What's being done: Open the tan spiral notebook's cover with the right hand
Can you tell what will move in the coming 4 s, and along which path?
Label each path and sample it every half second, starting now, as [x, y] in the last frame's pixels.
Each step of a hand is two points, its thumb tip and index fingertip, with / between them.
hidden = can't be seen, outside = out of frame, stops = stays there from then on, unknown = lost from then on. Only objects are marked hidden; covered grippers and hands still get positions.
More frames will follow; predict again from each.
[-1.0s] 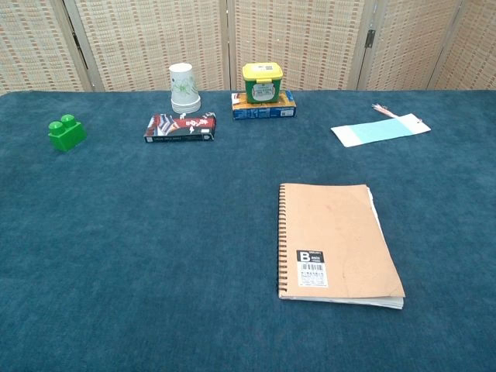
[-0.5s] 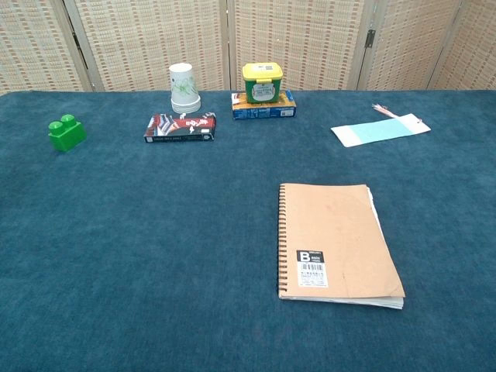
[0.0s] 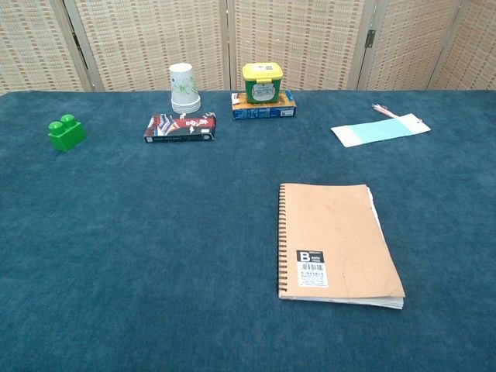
tan spiral notebook: [335, 244] [335, 244] [335, 244] [335, 244] [334, 243] [327, 238] [319, 233] [306, 231] [278, 236]
right robot hand: outside [477, 287]/[422, 203] [438, 288]/[390, 212] [406, 274]/[367, 203] [390, 265]/[352, 193] [363, 247]/[317, 162] [330, 220]/[281, 130] [272, 195]/[229, 103] [218, 210]/[182, 128]

